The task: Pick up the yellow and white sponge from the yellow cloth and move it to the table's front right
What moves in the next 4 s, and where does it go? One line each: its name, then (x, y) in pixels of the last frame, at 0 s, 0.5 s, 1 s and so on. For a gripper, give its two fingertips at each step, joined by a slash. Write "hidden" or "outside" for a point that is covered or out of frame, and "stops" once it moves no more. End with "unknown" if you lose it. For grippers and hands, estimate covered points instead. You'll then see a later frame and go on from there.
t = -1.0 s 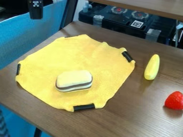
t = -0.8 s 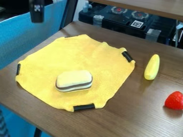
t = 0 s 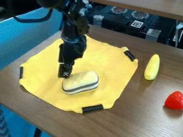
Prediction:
yellow and white sponge: (80, 83) (82, 83) (82, 83) (81, 83) (81, 83) (78, 76) (103, 80) (134, 104) (142, 121)
black robot gripper: (63, 77)/(61, 62) (66, 71)/(64, 55) (73, 74)/(70, 57) (74, 79)/(72, 65) (76, 83)/(74, 72) (74, 78)/(72, 69) (97, 82)/(97, 70) (127, 106)/(128, 93) (137, 123)/(138, 108)

